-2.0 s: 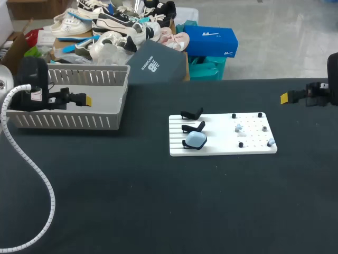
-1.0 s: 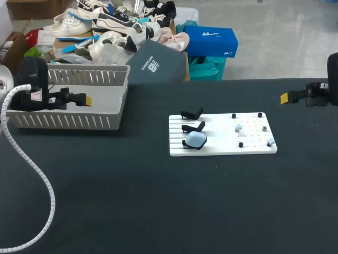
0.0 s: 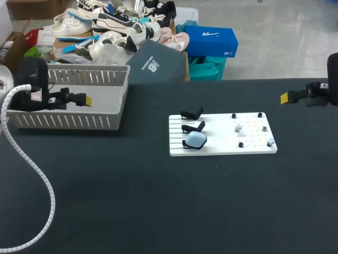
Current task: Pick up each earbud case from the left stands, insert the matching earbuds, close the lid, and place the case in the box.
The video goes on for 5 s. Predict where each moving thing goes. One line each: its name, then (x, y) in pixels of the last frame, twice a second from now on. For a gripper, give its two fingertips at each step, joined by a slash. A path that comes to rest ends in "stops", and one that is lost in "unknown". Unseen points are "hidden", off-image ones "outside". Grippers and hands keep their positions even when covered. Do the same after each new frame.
robot's left gripper: (66, 106)/(90, 103) (81, 108)/(103, 113) (98, 111)/(111, 127) (122, 117)/(124, 138) (122, 117)/(124, 138) (133, 120)/(136, 144) (156, 121)/(156, 145) (169, 123)/(170, 145) (180, 126)/(179, 147) (184, 130)/(185, 147) (187, 133)/(188, 148)

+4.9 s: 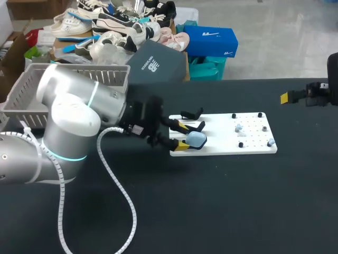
light blue earbud case: (196, 140) (196, 140) (196, 140) (196, 140) (196, 140) (196, 140) (196, 140) (196, 138) (193, 130) (192, 119) (194, 111)
robot's left gripper: (187, 132)/(187, 147) (190, 137)/(190, 147) (192, 138)/(192, 148) (193, 139)/(193, 147) (193, 140)/(193, 147) (192, 140)/(192, 146) (192, 140)/(192, 146) (192, 138)/(192, 144) (190, 133)/(190, 138) (189, 120)/(189, 127) (189, 113)/(190, 119)
robot's right gripper: (283, 101)/(306, 103) (283, 101)/(306, 103) (283, 101)/(306, 103) (283, 101)/(306, 103) (283, 101)/(306, 103) (283, 101)/(306, 103) (283, 101)/(306, 103) (283, 101)/(306, 103) (283, 101)/(306, 103) (283, 101)/(306, 103) (267, 110)/(290, 108)

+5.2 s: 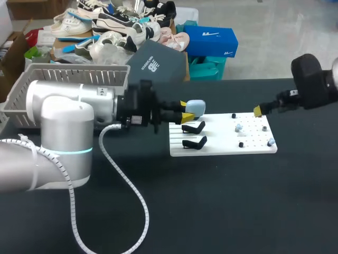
light blue earbud case: (195, 108) (203, 104) (208, 105) (213, 107) (214, 111) (215, 113) (213, 112) (213, 119) (214, 114) stops
robot's left gripper: (192, 110)/(194, 116) (199, 105)/(201, 112) (206, 105)/(208, 112) (210, 108)/(212, 115) (211, 112)/(213, 119) (211, 115)/(213, 122) (211, 115)/(212, 122) (211, 121)/(211, 129) (212, 116)/(212, 124) stops
robot's right gripper: (257, 114)/(278, 109) (234, 116)/(255, 109) (227, 116)/(247, 109) (222, 115)/(241, 108) (221, 114)/(239, 107) (224, 110)/(242, 103) (242, 110)/(262, 103) (259, 123)/(280, 116) (265, 128)/(286, 119) (268, 137)/(290, 125) (276, 146)/(297, 130)

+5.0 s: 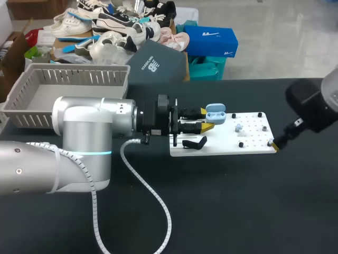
robot's right gripper: (276, 146)/(297, 130) (275, 143)/(297, 127) (274, 144)/(297, 126) (269, 148)/(292, 128) (271, 151)/(291, 134) (268, 153)/(287, 137) (270, 149)/(283, 139) (270, 149)/(282, 140) (271, 148)/(282, 140) (270, 147)/(279, 140) (271, 146)/(279, 141)

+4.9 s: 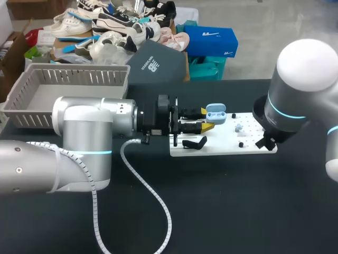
light blue earbud: hidden hidden hidden hidden hidden hidden (276, 155) (261, 137) (244, 122) (234, 114) (226, 109)
robot's right gripper: (271, 147)/(279, 141) (271, 145)/(277, 140) (272, 144)/(276, 141) (272, 140)/(276, 137) (274, 139)/(278, 136) (275, 142)/(280, 139) (276, 156)/(282, 156) (260, 138)/(266, 139) (243, 124)/(249, 125) (232, 115)/(238, 116) (225, 109)/(231, 110)

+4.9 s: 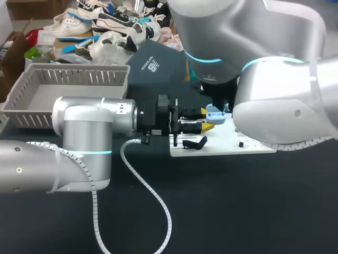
light blue earbud: (227, 108) (223, 110) (220, 111) stops
robot's right gripper: (226, 109)/(232, 110) (223, 110)/(229, 112) (219, 115)/(225, 116) stops

